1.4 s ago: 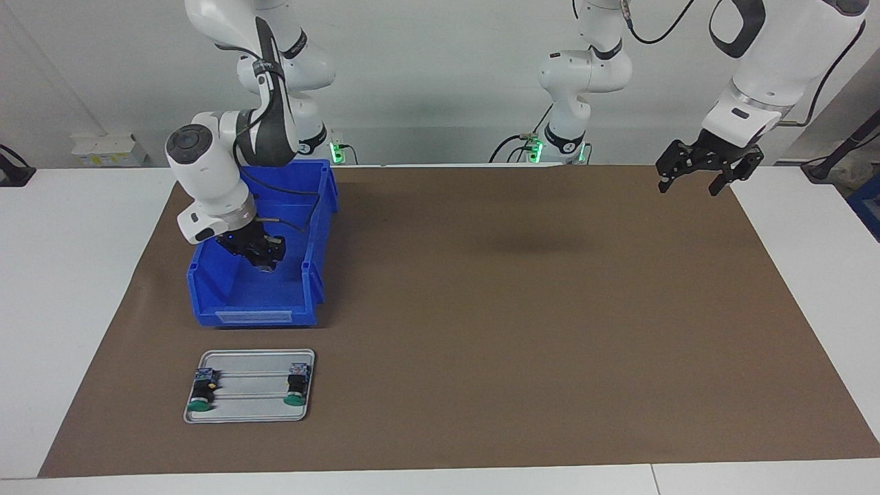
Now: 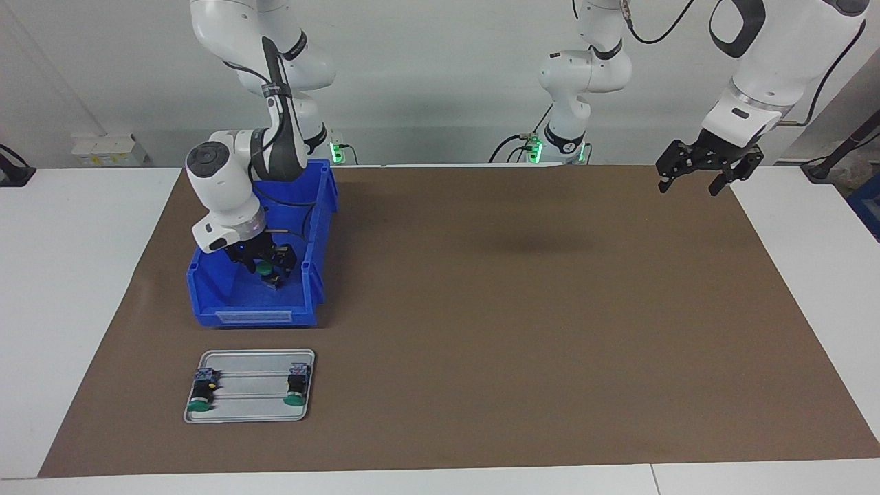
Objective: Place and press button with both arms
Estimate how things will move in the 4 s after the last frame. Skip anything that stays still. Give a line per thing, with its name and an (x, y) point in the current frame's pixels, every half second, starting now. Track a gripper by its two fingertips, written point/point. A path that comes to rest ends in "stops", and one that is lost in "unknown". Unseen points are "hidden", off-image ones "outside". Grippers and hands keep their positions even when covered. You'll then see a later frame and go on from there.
robot's right gripper: (256, 271)/(287, 275) (248, 272)/(283, 276) (229, 240)/(268, 245) (197, 195)/(243, 198) (163, 180)/(210, 181) (171, 197)/(218, 199) (180, 198)/(230, 201) stops

